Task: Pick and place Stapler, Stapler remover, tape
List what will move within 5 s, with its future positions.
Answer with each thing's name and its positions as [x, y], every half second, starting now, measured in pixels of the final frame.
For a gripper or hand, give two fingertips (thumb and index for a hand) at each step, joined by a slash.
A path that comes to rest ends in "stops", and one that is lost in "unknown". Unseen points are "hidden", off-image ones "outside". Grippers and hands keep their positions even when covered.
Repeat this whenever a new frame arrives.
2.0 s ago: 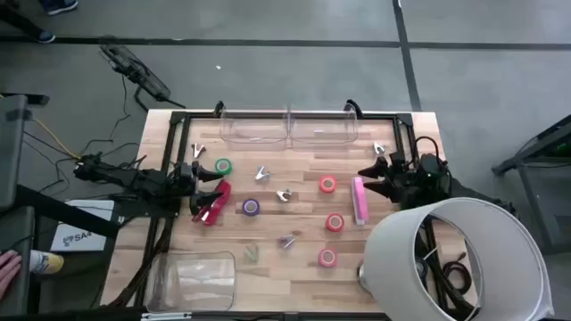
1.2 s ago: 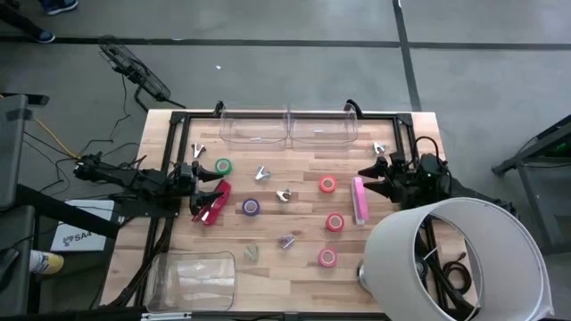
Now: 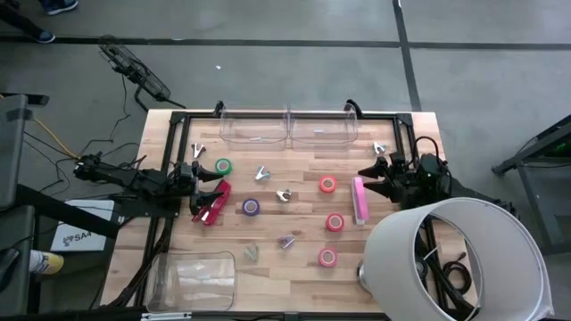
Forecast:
robot's left gripper: [224, 177]/[224, 193] [224, 177]/[224, 193] [223, 176]/[225, 192] [212, 150]/[219, 168] [197, 127]/[214, 139] [183, 109]/[203, 122] [224, 125]/[239, 143] [221, 114]/[238, 125] [197, 139]/[216, 144] [191, 155]/[209, 158] [187, 153]/[205, 154]

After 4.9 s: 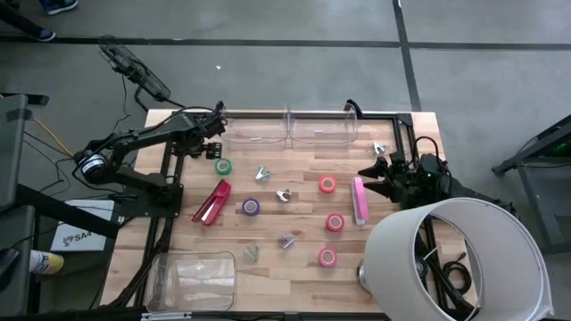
human hand: outside [167, 319]/[161, 317] [170, 319]/[161, 313] [170, 319]/[167, 311] [170, 318]/[171, 309] [170, 317]/[172, 309] [170, 318]/[171, 310] [171, 319]/[163, 314] [170, 319]/[161, 317] outside outside
robot's left gripper: [187, 154]/[205, 155] [188, 148]/[206, 150] [187, 148]/[204, 151] [187, 149]/[204, 151] [189, 150]/[205, 152] [197, 151]/[203, 152] [198, 152]/[202, 153] [196, 151]/[200, 151] [203, 154]/[207, 154] [204, 167]/[207, 168] [199, 194]/[202, 197]

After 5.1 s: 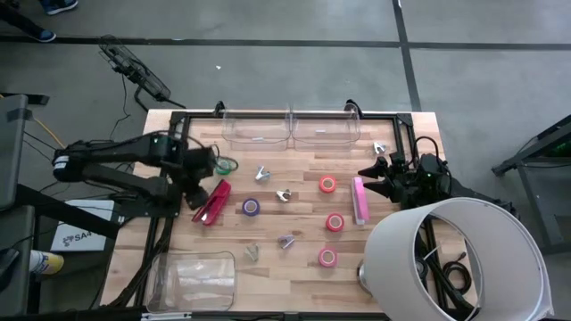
robot's left gripper: [197, 199]/[199, 203] [190, 229]/[191, 234] [196, 264]/[195, 269] [205, 271]/[206, 276] [208, 272]/[209, 280] [203, 275]/[206, 291] [211, 264]/[217, 280] [239, 232]/[253, 240] [263, 227]/[277, 233] [265, 228]/[280, 231] [270, 222]/[285, 219]

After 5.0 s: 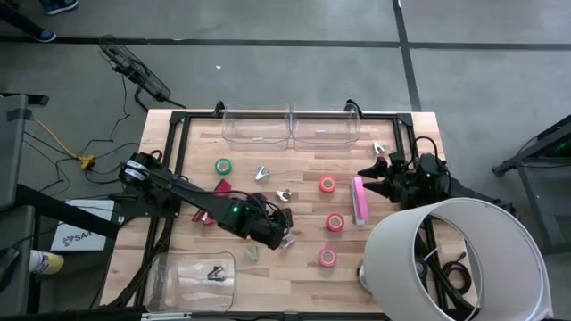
blue-grey staple remover: [262, 174] [262, 174] [262, 174] hidden hidden hidden hidden hidden hidden hidden [228, 190]
robot's left gripper: [270, 222]/[285, 219] [262, 219]/[277, 225] [232, 177]/[247, 185] [251, 160]/[261, 172] [249, 163]/[259, 174] [254, 169]/[262, 180] [260, 169]/[267, 179] [261, 175]/[266, 182] [262, 176]/[264, 179] [244, 181]/[246, 185] [224, 192]/[225, 196]

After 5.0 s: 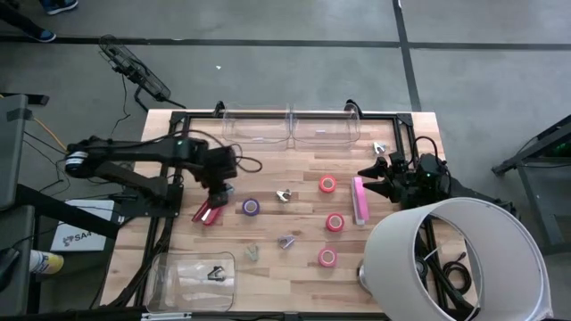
blue-grey staple remover: [228, 190] [214, 220] [203, 242] hidden hidden hidden hidden [200, 272] stops
robot's left gripper: [224, 192]/[225, 196] [210, 222]/[210, 226] [201, 243]/[201, 248] [202, 269]/[202, 275] [196, 271]/[196, 276] [194, 270]/[194, 279] [188, 273]/[190, 291] [196, 223]/[211, 241] [203, 186]/[223, 200] [209, 188]/[228, 201] [201, 197]/[220, 207]

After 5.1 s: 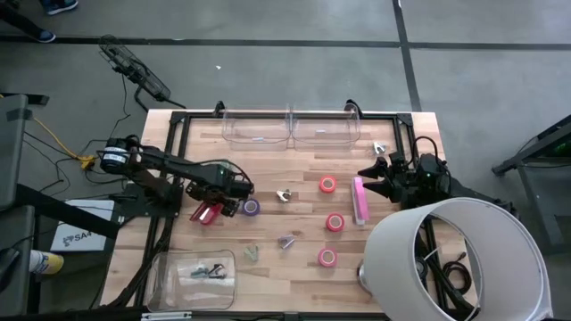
red stapler: [211, 202] [212, 203] [214, 203] [218, 200] [227, 184] [238, 152] [245, 129] [250, 118] [254, 111] [256, 114] [258, 119]
human hand: outside outside outside outside outside outside outside outside [198, 302]/[170, 304] [204, 298]/[174, 301] [213, 290]/[182, 297]
robot's left gripper: [201, 200]/[221, 211] [197, 210]/[215, 222] [200, 213]/[211, 221] [203, 212]/[212, 219] [218, 194]/[225, 204] [228, 157]/[235, 166] [232, 137]/[239, 145] [238, 129]/[243, 137] [243, 117]/[243, 127] stops

